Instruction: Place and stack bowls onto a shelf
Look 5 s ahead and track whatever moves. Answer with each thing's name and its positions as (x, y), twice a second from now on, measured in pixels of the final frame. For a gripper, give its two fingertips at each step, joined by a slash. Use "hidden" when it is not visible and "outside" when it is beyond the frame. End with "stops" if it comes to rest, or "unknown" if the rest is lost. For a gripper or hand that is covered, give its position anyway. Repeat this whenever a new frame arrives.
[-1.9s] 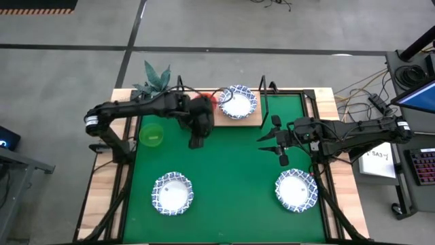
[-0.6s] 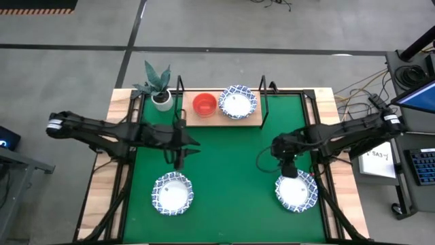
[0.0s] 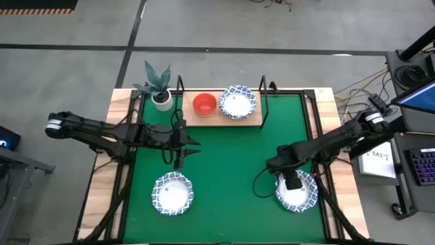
blue patterned paper bowl: (296, 191) (294, 190) (259, 173) (244, 151) (241, 127) (238, 103) stops
robot's left gripper: (201, 145)/(201, 150) (202, 146)/(202, 151) (202, 133)/(202, 138) (199, 129)/(200, 134) (192, 127)/(193, 132) (193, 128)/(194, 133) (193, 128)/(194, 133) (196, 130)/(196, 135) (199, 131)/(200, 136) (167, 138)/(171, 141) (158, 137)/(161, 140)
robot's right gripper: (285, 176)/(284, 171) (284, 178)/(283, 175) (264, 169)/(264, 169) (242, 109)/(242, 109) (243, 85)/(243, 85) (242, 84)/(243, 82) (245, 80)/(248, 75) (236, 103)/(237, 97) (243, 134)/(243, 128) (248, 138)/(248, 132) (248, 138)/(248, 133)

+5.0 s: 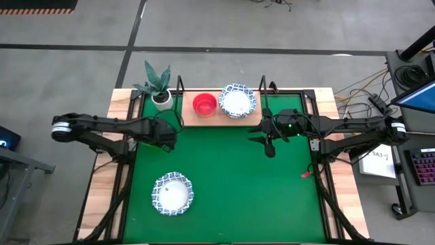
translucent green bowl: (151, 135) (151, 135) (151, 135) (153, 137) (157, 140) hidden (213, 123) hidden hidden hidden hidden
robot's left gripper: (158, 137)/(161, 140) (160, 140)/(163, 142) (162, 141)/(166, 143) (166, 144)/(166, 144) (171, 148)/(171, 148) (185, 158)/(185, 158) (213, 137)/(213, 137) (209, 116)/(209, 116) (206, 111)/(206, 111) stops
robot's right gripper: (248, 138)/(248, 133) (248, 139)/(248, 133) (248, 140)/(248, 134) (250, 144)/(250, 138) (254, 143)/(254, 137) (260, 141)/(259, 134) (265, 141)/(264, 135) stops

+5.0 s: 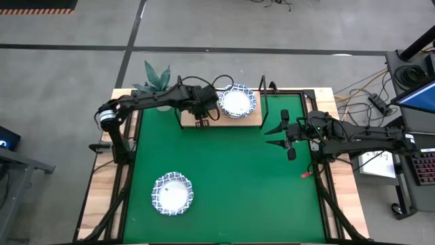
blue patterned paper bowl: (173, 193) (173, 193) (173, 193) (173, 193) (175, 195) (195, 190) (238, 149) (240, 102) (233, 96) stops
robot's left gripper: (205, 110)/(205, 113) (206, 141)/(206, 145) (191, 161)/(190, 169) (178, 172)/(177, 178) (178, 175)/(178, 177) (194, 177)/(194, 177) (233, 131)/(233, 131) (226, 89)/(226, 89) (222, 85)/(224, 87) (217, 88)/(220, 92) (214, 88)/(214, 88)

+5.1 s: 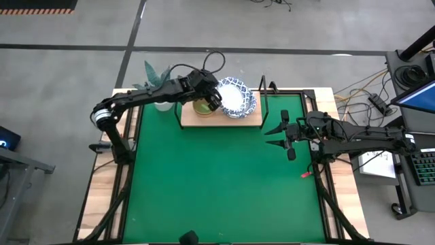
blue patterned paper bowl: (231, 95) (236, 97) (239, 99) stops
robot's left gripper: (214, 89)/(214, 89) (218, 98)/(218, 98) (221, 100)/(221, 100) (229, 117)/(229, 117) (209, 119)/(209, 119) (195, 117)/(195, 117) (188, 118)/(188, 118) stops
robot's right gripper: (265, 142)/(264, 135) (265, 142)/(264, 135) (265, 142)/(264, 135) (261, 139)/(261, 133) (248, 129)/(249, 124) (229, 107)/(229, 107) (214, 96)/(214, 96) (218, 99)/(218, 99) (218, 88)/(218, 88) (219, 89)/(219, 89) (220, 95)/(220, 95)

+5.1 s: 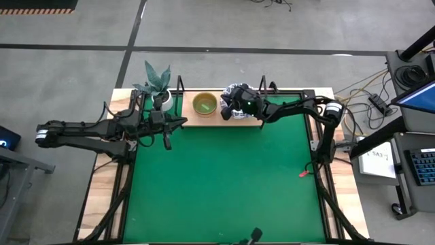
robot's left gripper: (187, 118)/(187, 118) (187, 118)/(187, 118) (187, 120)/(187, 120) (196, 126)/(196, 126) (208, 114)/(208, 114) (207, 111)/(207, 111) (206, 121)/(206, 121) (206, 122)/(206, 122) (197, 135)/(197, 135) (170, 130)/(170, 130) (158, 131)/(158, 131)
robot's right gripper: (221, 94)/(221, 94) (223, 92)/(223, 92) (231, 105)/(231, 105) (247, 138)/(247, 138) (250, 139)/(250, 139) (250, 141)/(250, 141) (250, 141)/(250, 141) (250, 143)/(250, 143) (257, 142)/(257, 142) (269, 142)/(269, 142) (277, 141)/(277, 141)

